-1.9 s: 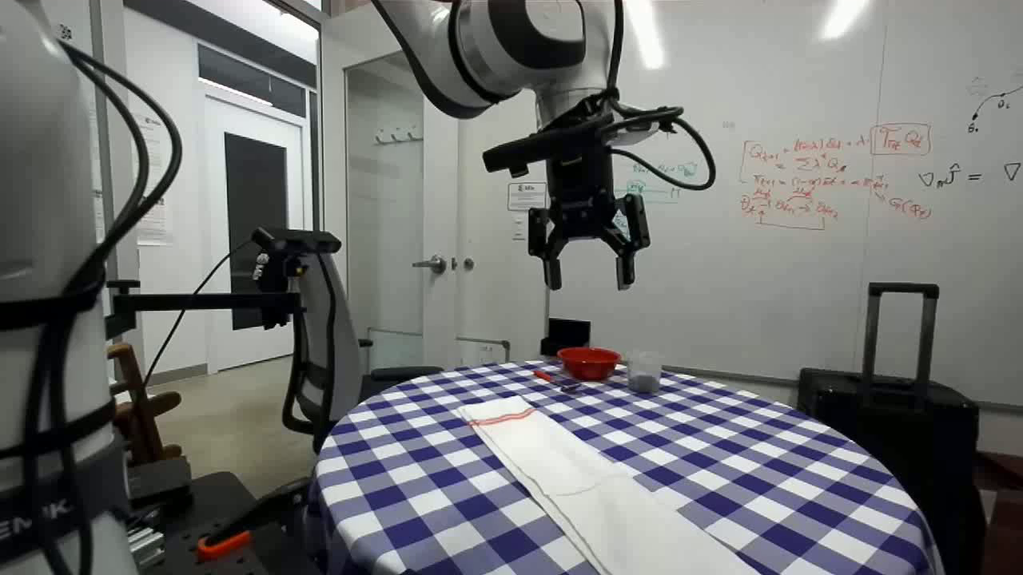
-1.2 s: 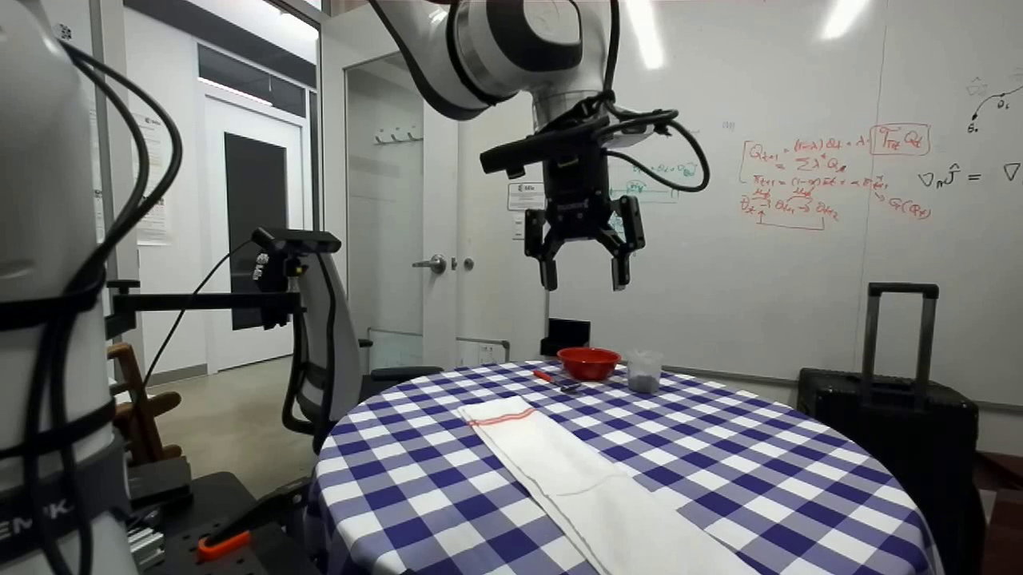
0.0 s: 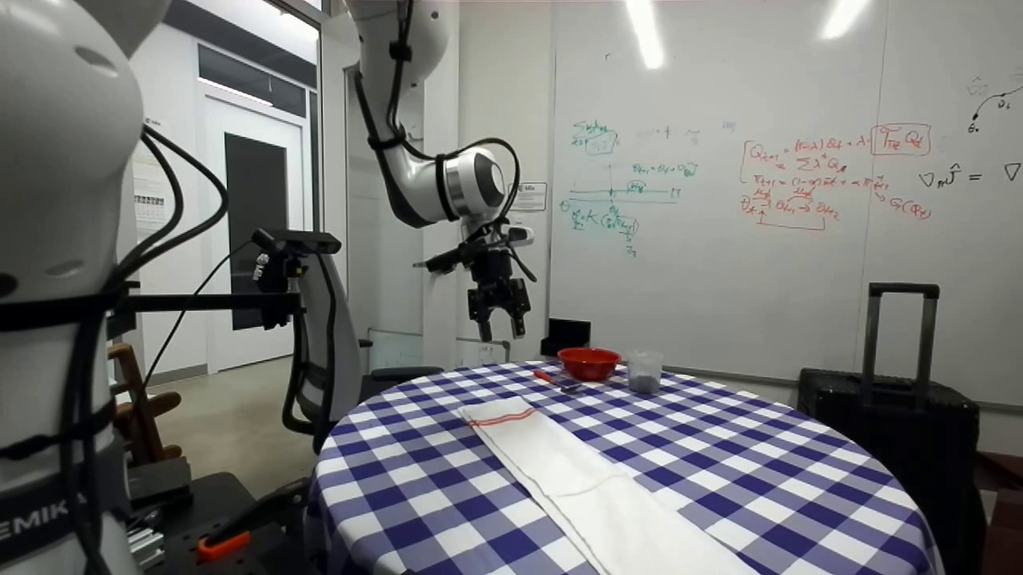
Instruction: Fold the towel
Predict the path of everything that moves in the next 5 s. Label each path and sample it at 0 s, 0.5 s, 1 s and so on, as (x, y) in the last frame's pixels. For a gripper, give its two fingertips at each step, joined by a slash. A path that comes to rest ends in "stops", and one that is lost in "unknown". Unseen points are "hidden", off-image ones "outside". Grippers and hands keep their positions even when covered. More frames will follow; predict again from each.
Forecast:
white towel with red stripes: (595, 497) (595, 497) (595, 497) (595, 497) (589, 491) (568, 471) (553, 451) (551, 429) (549, 406) (556, 389) (573, 377)
gripper: (520, 338)/(490, 341) (519, 367)/(492, 369) (530, 392)/(504, 393) (528, 405)/(513, 405) (517, 399)/(516, 399) (499, 362)/(498, 362) (467, 309)/(466, 309) (482, 274)/(481, 274) (538, 252)/(536, 252) (597, 218)/(595, 219) (630, 206)/(628, 208)

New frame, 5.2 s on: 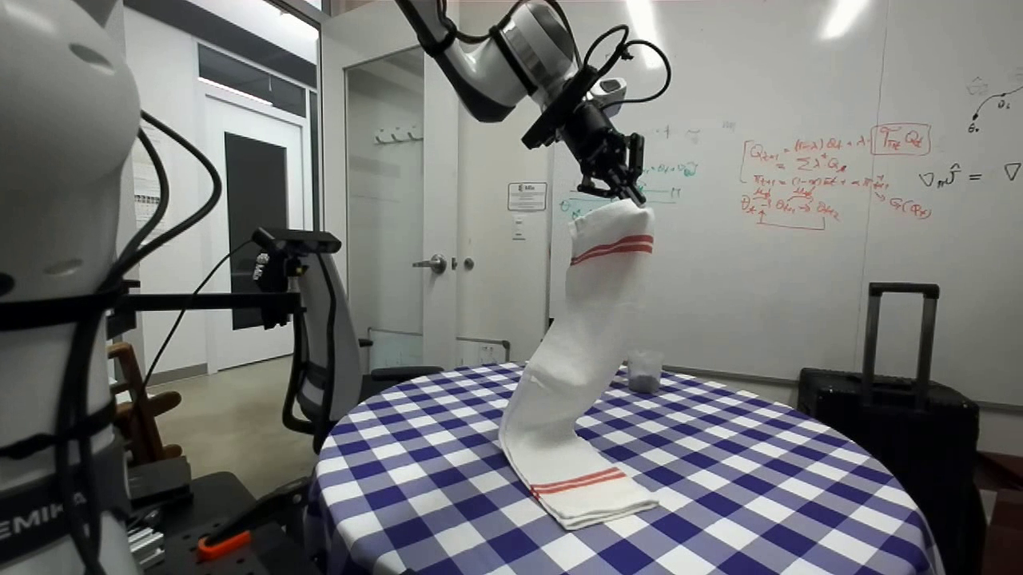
white towel with red stripes: (580, 372) (619, 355) (635, 356) (657, 359) (646, 384) (632, 410) (619, 434) (612, 442) (604, 450) (583, 450) (582, 450)
gripper: (645, 207)/(643, 209) (679, 196)/(677, 198) (697, 205)/(695, 207) (735, 205)/(732, 208) (727, 204)/(723, 206) (662, 269)/(659, 270) (598, 305)/(596, 306) (585, 321)/(583, 322) (558, 350)/(555, 350) (524, 354)/(521, 354) (528, 354)/(526, 354)

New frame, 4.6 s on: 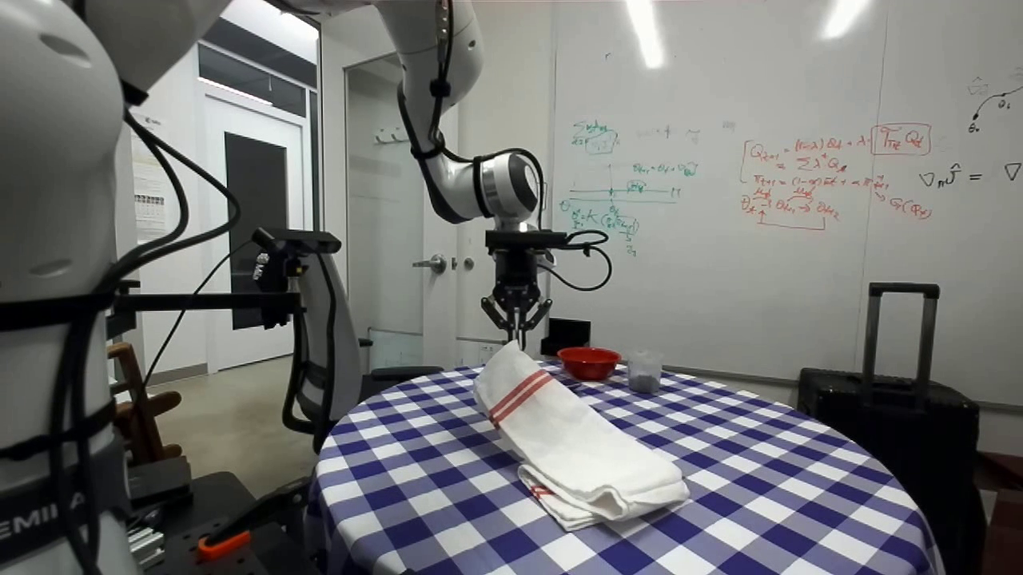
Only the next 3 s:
white towel with red stripes: (579, 450) (583, 450) (588, 452) (602, 463) (607, 477) stops
gripper: (521, 353)/(519, 353) (538, 354)/(536, 354) (585, 355)/(582, 355) (642, 373)/(640, 374) (644, 423)/(637, 425) (646, 437)/(603, 448) (629, 376)/(571, 387)

